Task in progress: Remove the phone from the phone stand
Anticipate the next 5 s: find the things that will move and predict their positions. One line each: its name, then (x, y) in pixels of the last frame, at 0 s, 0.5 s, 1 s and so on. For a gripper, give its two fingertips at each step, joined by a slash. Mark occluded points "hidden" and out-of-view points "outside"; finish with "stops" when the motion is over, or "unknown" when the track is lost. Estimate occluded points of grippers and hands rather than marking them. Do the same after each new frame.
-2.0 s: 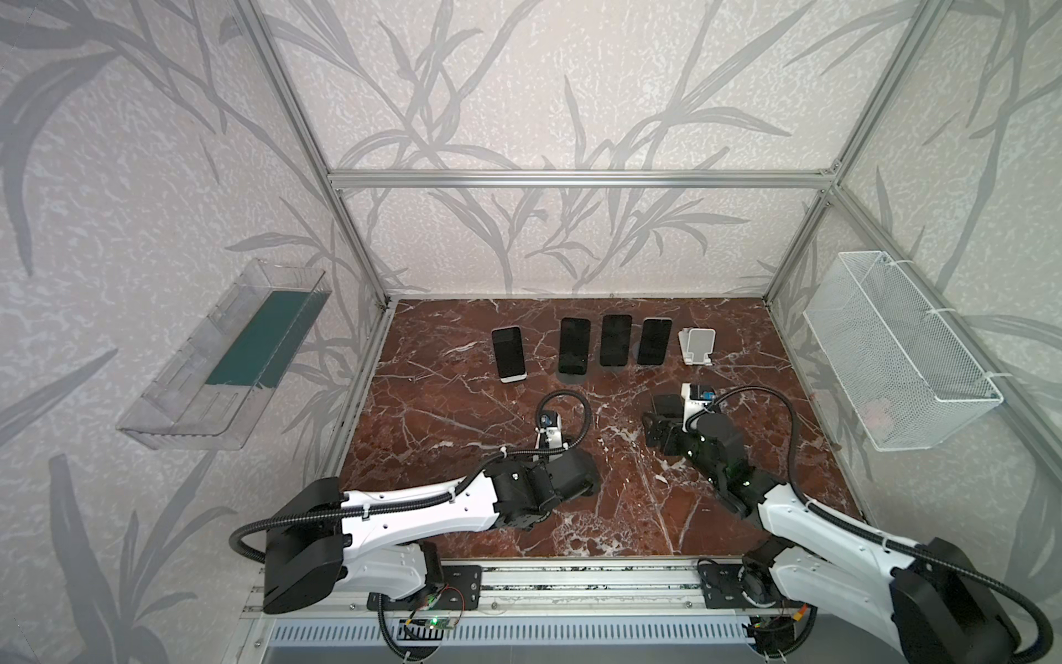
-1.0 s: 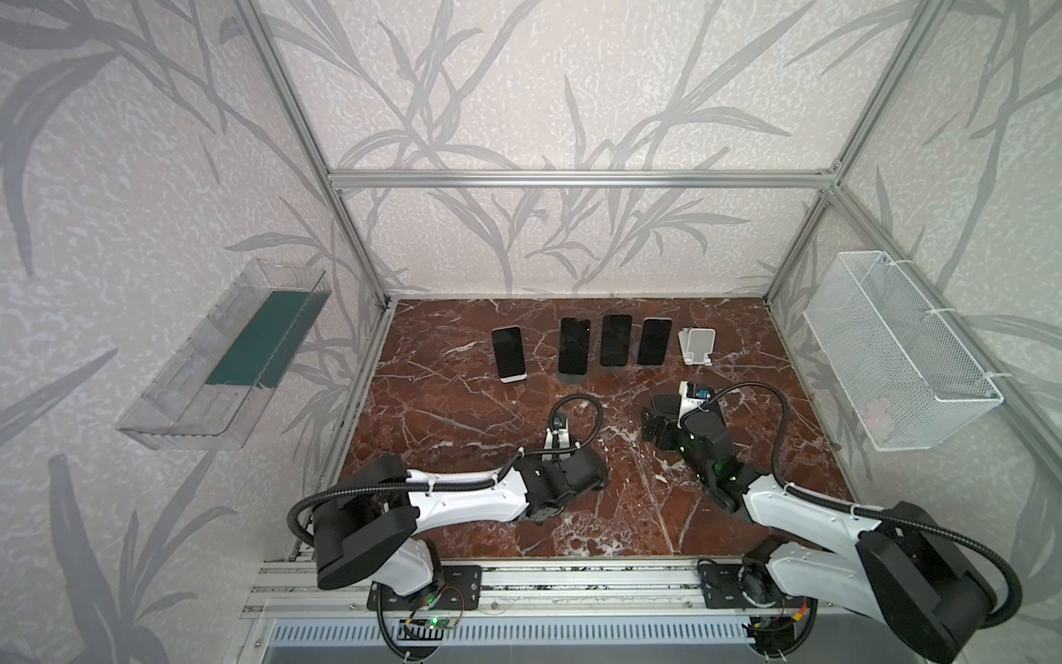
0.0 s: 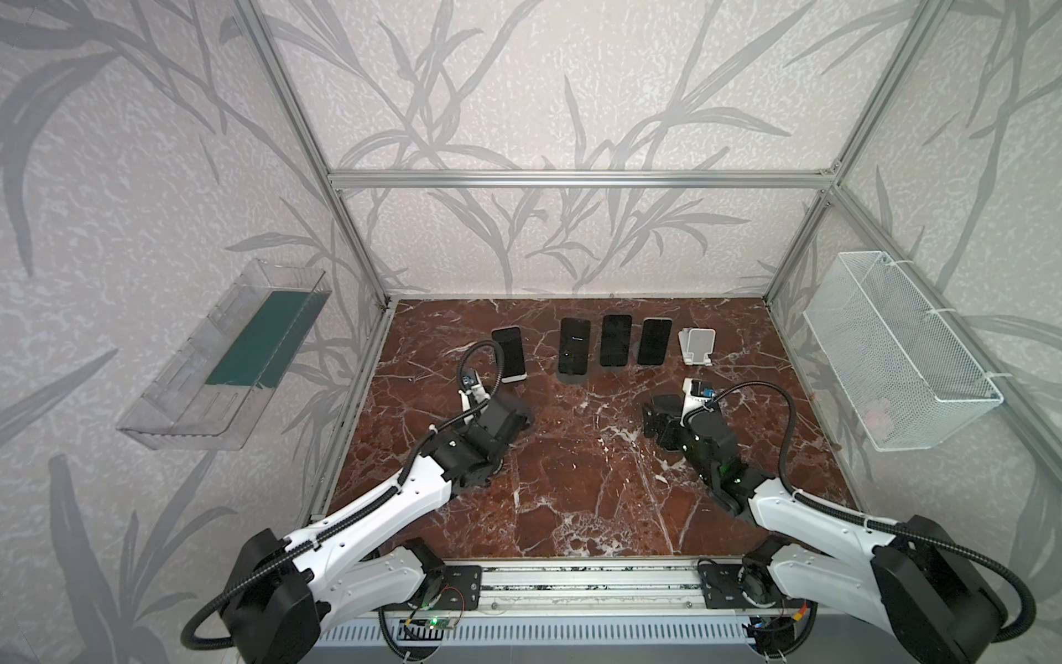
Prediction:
black phone stand: (518, 417) (473, 360) (471, 360) (470, 362) (470, 362) (470, 362) (470, 362) (470, 362) (470, 362) hidden hidden
robot's left gripper: (474, 414)/(503, 405) (438, 374)/(463, 359) (454, 351)/(477, 343) (450, 343)/(479, 334) (427, 309)/(458, 290) (500, 329)/(528, 316) (529, 349)/(555, 337) stops
robot's right gripper: (645, 404)/(678, 406) (646, 404)/(680, 407) (642, 403)/(675, 406) (639, 402)/(673, 404) (639, 401)/(673, 405) (641, 398)/(678, 403) (652, 363)/(684, 365) (648, 358)/(684, 360) (657, 327)/(696, 335) (640, 314)/(675, 320) (639, 319)/(675, 324)

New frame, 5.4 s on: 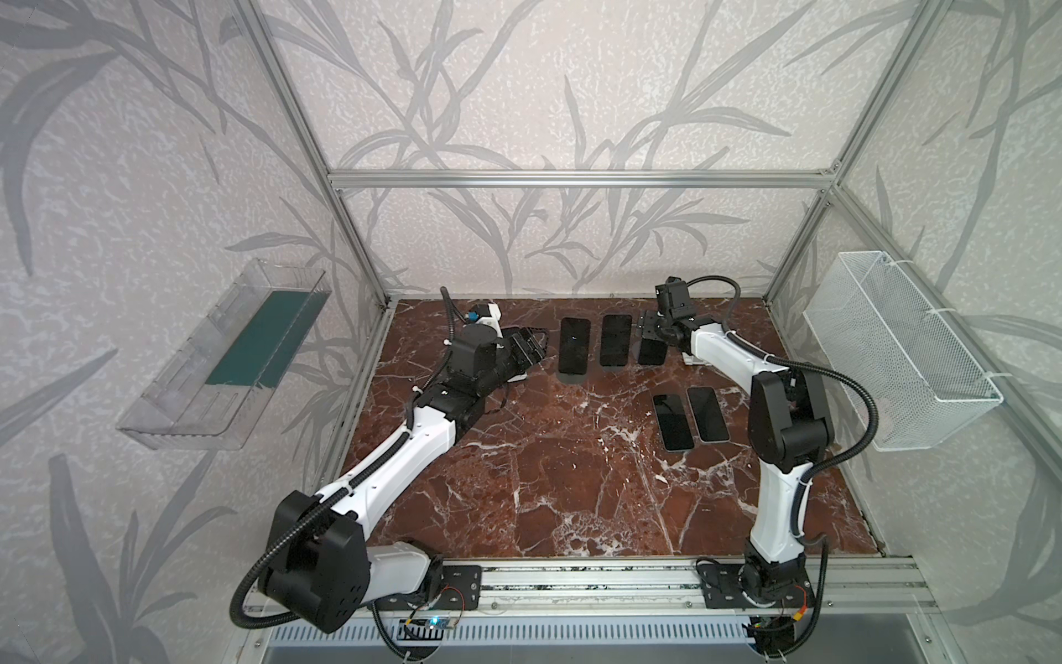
black smartphone: (654, 340) (655, 340) (658, 345) (658, 360) (650, 398) (648, 429) (643, 442) (637, 442) (635, 440) stops
robot's right gripper: (642, 321)/(671, 326) (644, 321)/(670, 325) (648, 318)/(675, 321) (648, 339)/(677, 340) (640, 383)/(669, 381) (635, 412)/(663, 410) (626, 422)/(654, 420) (612, 416)/(639, 413) (611, 410)/(636, 410) (615, 409)/(638, 410) (616, 401)/(641, 405)

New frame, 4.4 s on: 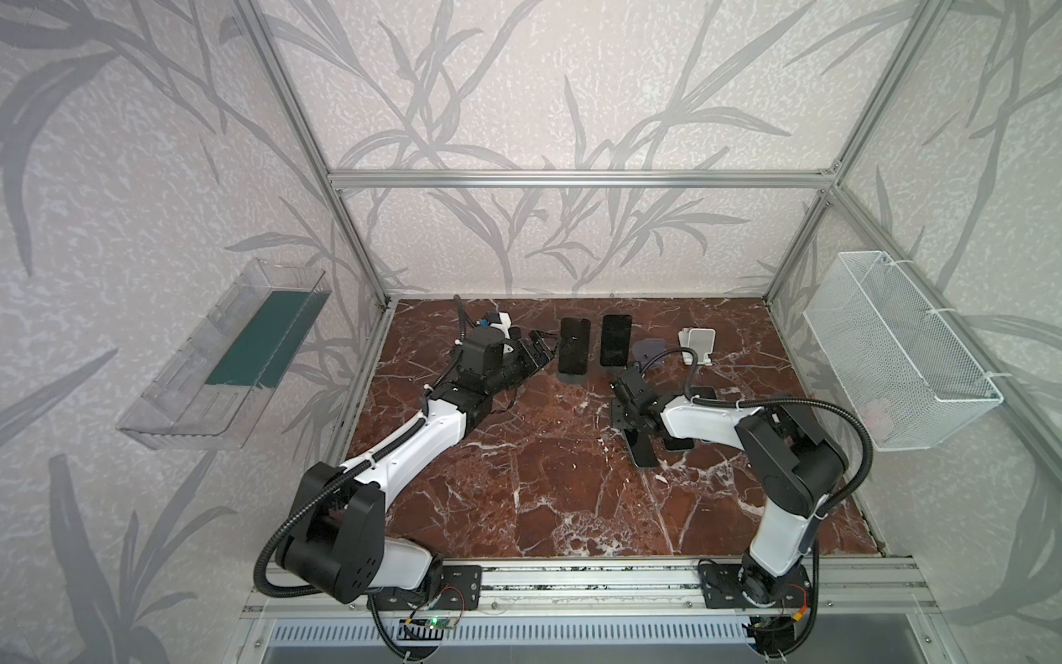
robot's left gripper: (539, 357)/(562, 339) (540, 358)/(562, 339) (540, 358)/(562, 339) (536, 356)/(557, 336) (530, 350)/(550, 330) (533, 351)/(552, 330) (554, 362)/(572, 342) (567, 356)/(583, 337) (529, 337)/(549, 319) (512, 340)/(531, 320) (508, 340)/(523, 317)
robot's right gripper: (615, 410)/(638, 411) (615, 402)/(641, 406) (615, 401)/(643, 405) (612, 402)/(641, 404) (621, 385)/(652, 386) (643, 404)/(681, 408) (658, 419)/(698, 422) (649, 422)/(687, 425) (614, 351)/(654, 352) (599, 296)/(639, 298) (597, 297)/(634, 297)

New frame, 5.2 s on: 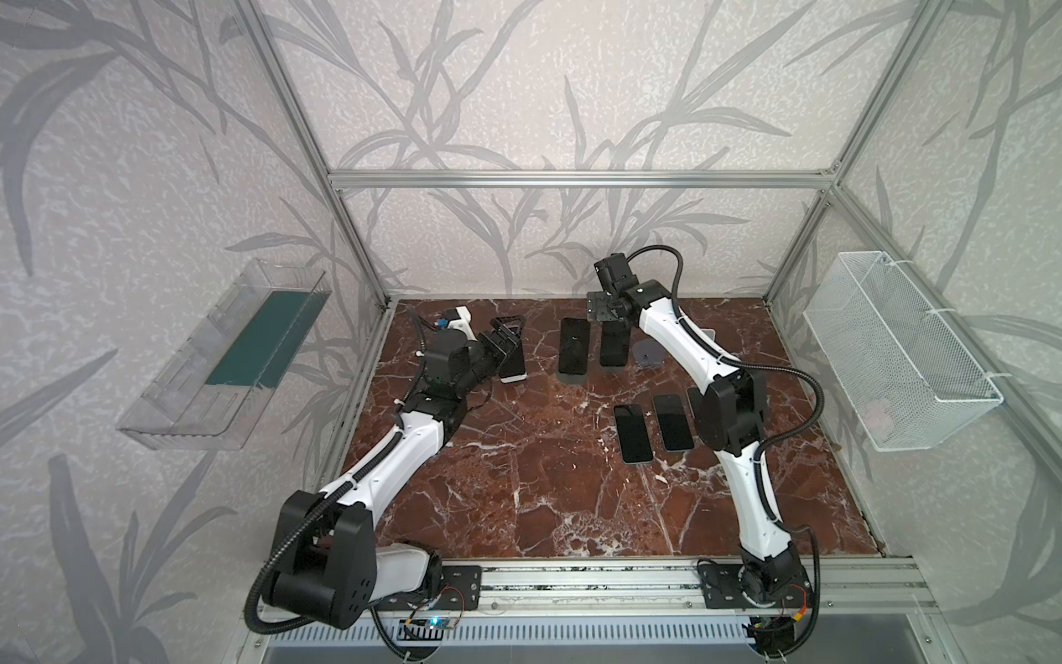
black smartphone: (616, 340) (616, 340) (616, 340) (620, 344) (629, 370) (607, 406) (588, 434) stops
robot's right gripper: (596, 305)/(632, 304) (600, 330)/(632, 330) (603, 324)/(629, 326) (608, 313)/(636, 315) (617, 354)/(646, 353) (584, 410)/(612, 406) (571, 417)/(599, 413) stops

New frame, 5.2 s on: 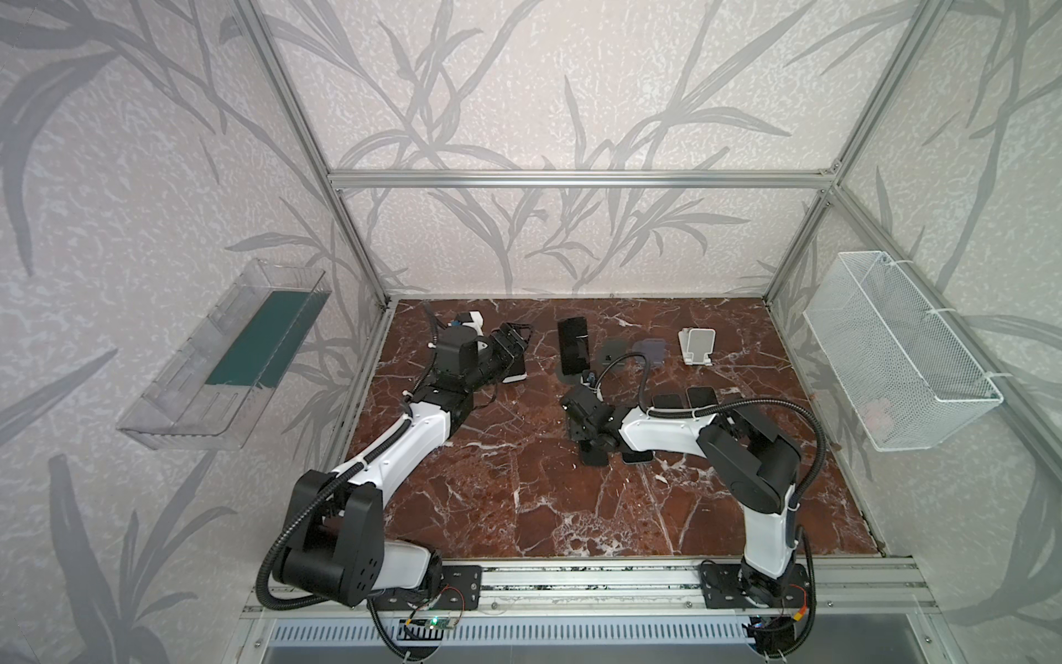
robot's left gripper: (520, 350)/(536, 328) (520, 351)/(536, 329) (520, 351)/(536, 329) (519, 351)/(535, 329) (514, 344)/(533, 324) (534, 354)/(560, 341) (540, 361)/(570, 352) (536, 362)/(575, 358) (561, 350)/(602, 352) (566, 329)/(606, 334) (553, 332)/(593, 333)
robot's right gripper: (572, 417)/(598, 416) (571, 413)/(598, 412) (571, 414)/(600, 413) (575, 421)/(606, 420) (581, 396)/(619, 385) (614, 408)/(652, 394) (610, 407)/(645, 394) (619, 411)/(658, 402) (654, 396)/(695, 404) (669, 398)/(704, 413) (662, 403)/(696, 417)

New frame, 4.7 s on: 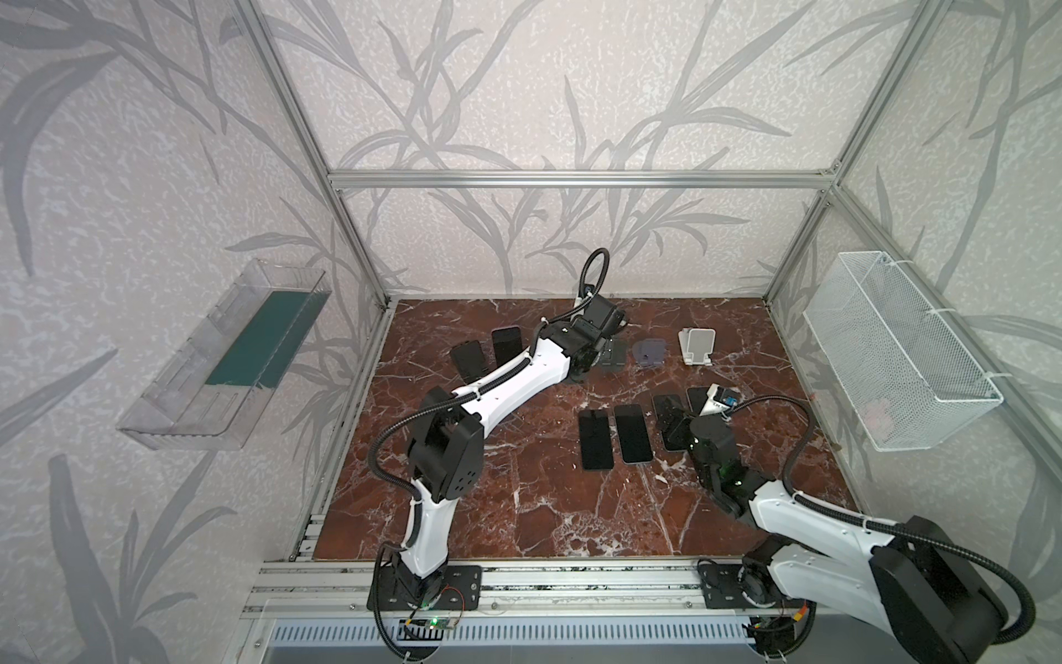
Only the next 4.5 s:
black smartphone: (574, 345) (574, 345) (574, 345) (574, 345) (574, 346) (574, 348) (574, 350) (574, 353) (567, 384) (560, 416)
robot's left gripper: (559, 331)/(599, 335) (558, 334)/(597, 333) (559, 335)/(597, 332) (559, 332)/(594, 328) (561, 333)/(591, 330) (563, 335)/(590, 334) (564, 339)/(591, 340) (566, 326)/(594, 329) (553, 354)/(583, 358) (547, 403)/(575, 407)
robot's right gripper: (667, 399)/(702, 414) (659, 404)/(693, 417) (657, 404)/(692, 417) (655, 406)/(690, 419) (654, 407)/(689, 419) (654, 407)/(688, 419) (654, 407)/(688, 419) (653, 406)/(688, 419) (640, 409)/(673, 418) (637, 408)/(669, 416)

